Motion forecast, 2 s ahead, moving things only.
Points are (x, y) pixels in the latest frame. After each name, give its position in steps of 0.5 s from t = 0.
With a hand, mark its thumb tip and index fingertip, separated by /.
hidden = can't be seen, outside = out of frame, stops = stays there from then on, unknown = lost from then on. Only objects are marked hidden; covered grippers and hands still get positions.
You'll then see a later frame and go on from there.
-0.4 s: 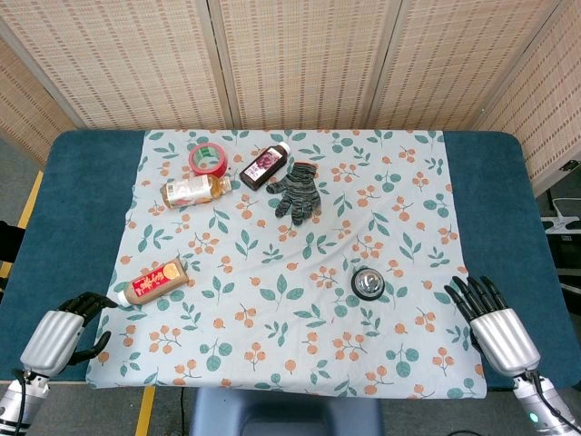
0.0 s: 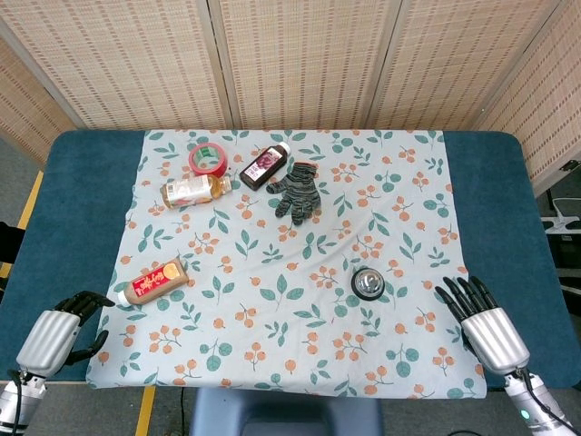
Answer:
right robot hand: (464, 332)/(436, 288) (402, 312)/(372, 276) (383, 303)/(355, 271) (400, 307)/(372, 271) (444, 320)/(414, 276)

